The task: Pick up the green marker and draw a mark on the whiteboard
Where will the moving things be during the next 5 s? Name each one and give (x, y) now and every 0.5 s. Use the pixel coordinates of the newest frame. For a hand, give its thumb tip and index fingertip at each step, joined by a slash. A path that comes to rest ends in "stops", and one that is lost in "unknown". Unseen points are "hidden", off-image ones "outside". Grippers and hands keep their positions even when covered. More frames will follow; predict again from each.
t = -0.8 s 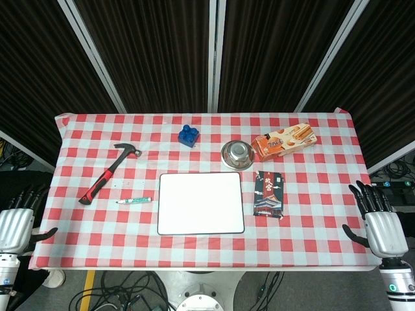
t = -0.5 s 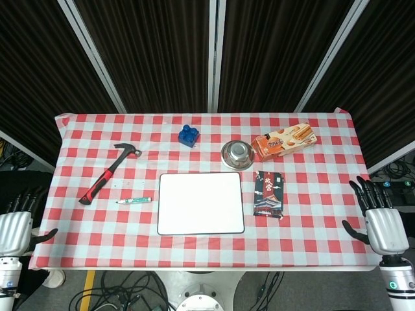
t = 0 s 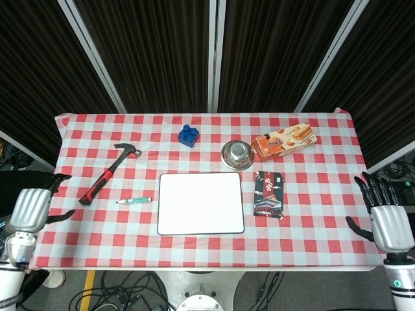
green marker: (134, 201) (134, 201) (134, 201) (134, 201) (134, 201) (134, 201) (135, 201) (139, 198) (163, 196) (180, 197) (185, 198)
left robot hand: (74, 211)/(71, 176) (117, 196)/(121, 176) (135, 198)/(138, 183) (150, 200)/(150, 190) (148, 200)/(146, 193) (148, 200)/(144, 195) (148, 200)/(145, 196) (148, 199)/(147, 193) (170, 199)/(170, 191) (187, 200)/(188, 192) (191, 201)/(192, 193)

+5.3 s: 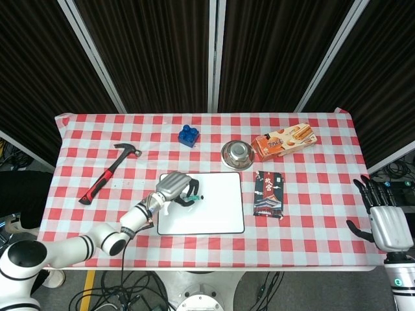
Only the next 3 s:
green marker: (189, 199) (201, 195) (195, 193) (192, 202) (178, 203) (153, 185) (136, 172)
left robot hand: (194, 201)/(195, 194) (207, 198)/(208, 190) (201, 195)/(201, 188) (197, 204)/(198, 196) (184, 205)/(185, 198) (155, 193)/(155, 179) (124, 189)/(126, 157)
right robot hand: (347, 220)/(354, 179) (350, 221)/(357, 180) (348, 221)/(355, 180) (346, 220)/(351, 180) (343, 220)/(349, 179) (347, 220)/(353, 179) (357, 222)/(366, 181)

